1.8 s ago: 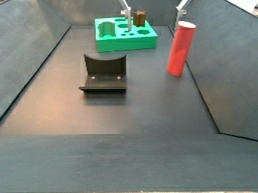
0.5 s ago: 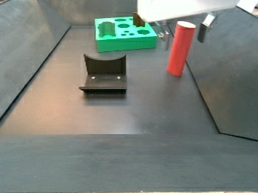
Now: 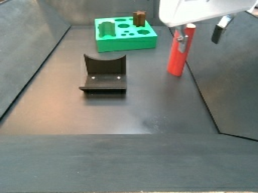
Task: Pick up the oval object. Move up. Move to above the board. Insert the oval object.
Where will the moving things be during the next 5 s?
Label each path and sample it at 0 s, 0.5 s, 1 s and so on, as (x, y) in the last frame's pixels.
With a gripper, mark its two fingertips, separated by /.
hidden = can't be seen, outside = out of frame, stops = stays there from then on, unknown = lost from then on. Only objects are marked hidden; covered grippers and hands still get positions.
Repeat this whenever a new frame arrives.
red oval peg: (181, 49) (181, 49) (181, 49) (181, 48) (181, 48) (182, 46) (184, 35) (189, 24) (198, 10) (202, 5) hidden
gripper: (183, 50)/(211, 43) (185, 45)/(210, 37) (181, 42)/(204, 34) (175, 49)/(187, 44) (176, 48)/(185, 44) (175, 48)/(184, 45) (177, 37)/(186, 34) (184, 23)/(193, 21) (193, 3)/(203, 1) outside outside

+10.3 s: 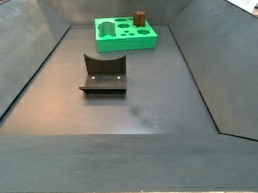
red oval peg: hidden hidden hidden hidden (118, 2) (119, 3) (120, 5) (121, 6) stops

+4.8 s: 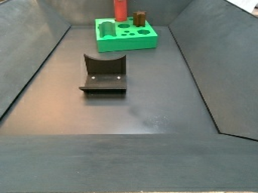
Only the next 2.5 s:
gripper: outside outside outside outside (121, 0)/(122, 2) (117, 9)/(118, 11)

